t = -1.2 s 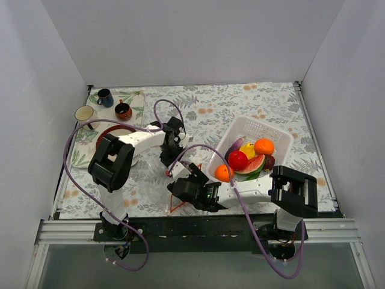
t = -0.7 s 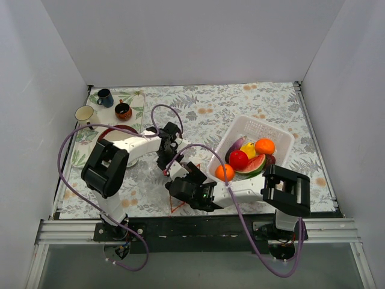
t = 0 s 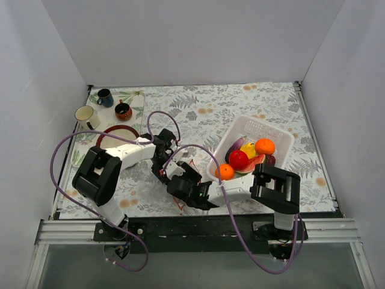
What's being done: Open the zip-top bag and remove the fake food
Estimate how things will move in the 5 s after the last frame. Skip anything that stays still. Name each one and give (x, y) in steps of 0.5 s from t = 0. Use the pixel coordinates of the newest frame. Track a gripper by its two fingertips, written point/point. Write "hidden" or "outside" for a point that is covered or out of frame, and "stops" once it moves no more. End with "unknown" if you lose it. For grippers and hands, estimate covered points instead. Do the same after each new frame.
dark red fake fruit: hidden (182, 168) (184, 166) (186, 167) hidden hidden hidden hidden (208, 176) hidden hidden
robot's left gripper: (164, 182)/(166, 184) (164, 168)/(167, 170) (169, 155)/(173, 157) (175, 160)/(178, 162) (176, 169)/(178, 171) (172, 173)/(174, 175) (169, 173)/(172, 175) (170, 174)/(172, 176) (170, 174)/(172, 176) (169, 173)/(174, 176) (172, 161)/(178, 165)
robot's right gripper: (180, 179)/(190, 169) (179, 190)/(181, 187) (181, 189)/(194, 179) (181, 187)/(196, 176) (183, 182)/(199, 171) (181, 180)/(196, 169) (179, 180)/(193, 169) (178, 198)/(191, 184) (210, 178)/(228, 169) (242, 158)/(266, 157) (244, 156)/(268, 156)

